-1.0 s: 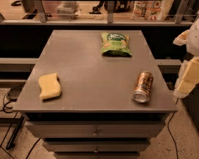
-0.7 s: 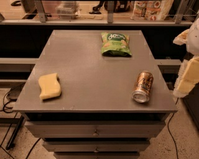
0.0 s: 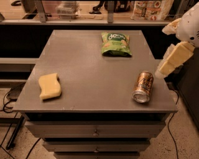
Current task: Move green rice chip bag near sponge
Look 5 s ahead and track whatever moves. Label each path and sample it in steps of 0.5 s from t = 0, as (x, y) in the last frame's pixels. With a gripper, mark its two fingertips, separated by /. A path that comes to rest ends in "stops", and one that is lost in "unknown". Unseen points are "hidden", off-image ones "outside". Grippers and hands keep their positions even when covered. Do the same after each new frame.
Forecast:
green rice chip bag: (116, 44) (116, 44) (116, 44) (116, 44) (116, 44) (116, 44) (116, 44) (116, 44) (115, 42) (113, 36) (109, 26)
robot gripper: (159, 75)/(164, 30) (143, 62)/(154, 26) (130, 54)/(146, 25) (124, 50)/(141, 26) (121, 49)/(138, 27) (117, 49)/(134, 30) (110, 48)/(126, 32) (106, 48)/(118, 36) (107, 49)/(112, 40) (108, 41)/(110, 36) (104, 31)/(106, 26)

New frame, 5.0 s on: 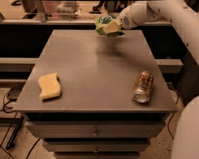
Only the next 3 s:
green rice chip bag: (109, 26) (101, 32) (93, 39) (81, 54) (72, 67) (72, 69) (73, 69)
robot gripper: (104, 31)/(106, 26) (98, 38)/(99, 33) (91, 44)/(93, 39) (81, 60)/(82, 54) (74, 75)/(75, 67) (75, 79)/(76, 68) (78, 81)/(78, 64)

